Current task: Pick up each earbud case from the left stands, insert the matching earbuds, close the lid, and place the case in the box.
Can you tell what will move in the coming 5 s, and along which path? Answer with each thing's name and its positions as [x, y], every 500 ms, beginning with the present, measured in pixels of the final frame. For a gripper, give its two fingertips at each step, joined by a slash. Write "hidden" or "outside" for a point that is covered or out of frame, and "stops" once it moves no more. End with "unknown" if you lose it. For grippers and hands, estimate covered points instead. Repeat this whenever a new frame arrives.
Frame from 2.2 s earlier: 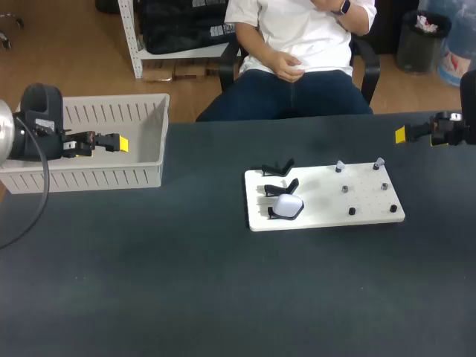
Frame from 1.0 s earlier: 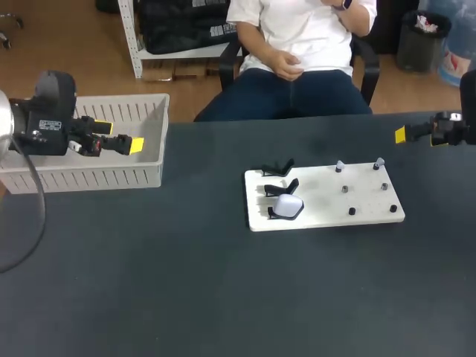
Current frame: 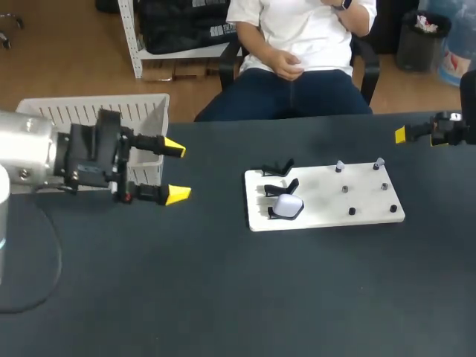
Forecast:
robot's left gripper: [183, 151]/[187, 189] [215, 173]/[227, 210] [227, 176]/[239, 214] [250, 181]/[263, 218] [265, 195]/[277, 224] [269, 199]/[278, 220] [278, 198]/[285, 216] [282, 200]/[287, 218] [283, 204]/[288, 219] [287, 208]/[289, 216] [286, 207]/[288, 216]

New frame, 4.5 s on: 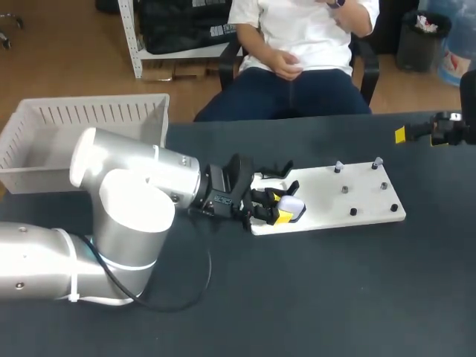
lavender earbud case: [290, 208] [289, 207] [287, 202] [284, 196] [290, 163] [306, 147] [326, 143] [331, 147] [329, 146] [320, 141] [319, 138]
robot's left gripper: [287, 208]/[289, 216] [286, 207]/[288, 216] [283, 206]/[285, 214] [281, 195]/[284, 203] [287, 161]/[289, 170] [303, 144]/[305, 154] [324, 142]/[326, 151] [330, 147]/[332, 156] [330, 151]/[332, 160] [319, 142]/[320, 151] [319, 138]/[320, 148]
robot's right gripper: [399, 139]/[432, 142] [399, 139]/[432, 142] [399, 139]/[432, 142] [399, 139]/[432, 142] [393, 143]/[426, 143] [367, 159]/[399, 156] [346, 158]/[377, 154] [343, 155]/[373, 151] [349, 145]/[380, 141] [381, 147]/[415, 141] [387, 149]/[424, 142]

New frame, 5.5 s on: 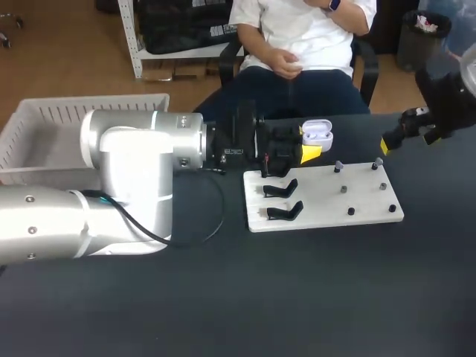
lavender earbud case: [318, 136] [310, 136] [302, 137] stops
robot's left gripper: [318, 139]/[319, 148] [309, 140]/[311, 149] [303, 140]/[304, 149] stops
robot's right gripper: [387, 150]/[427, 142] [387, 154]/[429, 144] [386, 160]/[426, 147] [373, 164]/[407, 146] [365, 171]/[398, 153] [373, 171]/[390, 162] [375, 169]/[389, 161] [375, 168]/[389, 161] [375, 170]/[389, 164] [378, 167]/[384, 164] [382, 151]/[389, 148]

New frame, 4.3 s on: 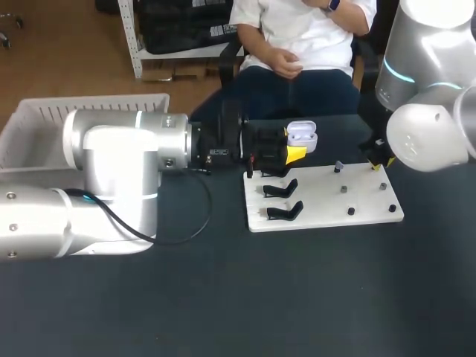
lavender earbud: hidden hidden hidden [382, 138] [379, 141] [376, 143] [373, 146] [348, 133] [323, 121] [309, 126] [308, 126]
robot's right gripper: [378, 168]/[385, 165] [380, 157]/[386, 154] [375, 146]/[383, 144] [378, 144]/[386, 142] [382, 148]/[391, 147] [378, 154]/[387, 157] [372, 149]/[379, 154] [340, 118]/[348, 123] [316, 118]/[325, 122] [306, 131]/[315, 133] [305, 131]/[314, 134]

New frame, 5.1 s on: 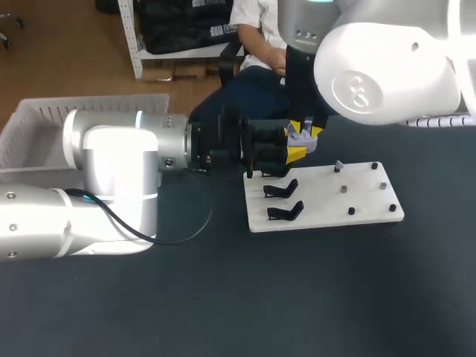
lavender earbud: [308, 126] [309, 127] [310, 128] [310, 128] [309, 130] [308, 132] [308, 134] stops
robot's right gripper: [306, 132]/[314, 135] [307, 132]/[316, 134] [308, 133]/[317, 136] [308, 134]/[316, 137] [306, 138]/[315, 140] [291, 131]/[322, 138] [284, 134]/[338, 136] [288, 141]/[342, 142] [334, 121]/[389, 125] [353, 140]/[402, 150] [327, 156]/[370, 165]

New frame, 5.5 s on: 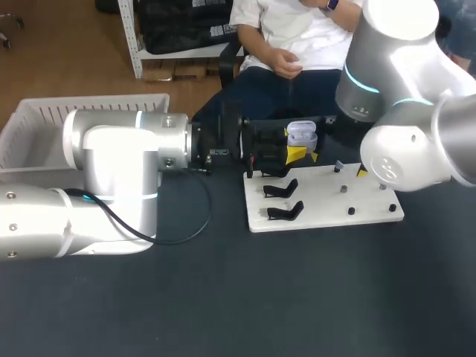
lavender earbud: [339, 165] [339, 165] [339, 165] [339, 165] [339, 165] [339, 165] [339, 165] [344, 163] [354, 159] [354, 150] [344, 137]
robot's right gripper: [320, 161]/[360, 175] [322, 164]/[356, 175] [330, 169]/[348, 175] [333, 169]/[349, 174] [335, 170]/[347, 174] [335, 170]/[346, 174] [337, 169]/[344, 171] [338, 166]/[345, 168] [352, 159]/[360, 159] [357, 159]/[365, 157] [334, 129]/[342, 126]

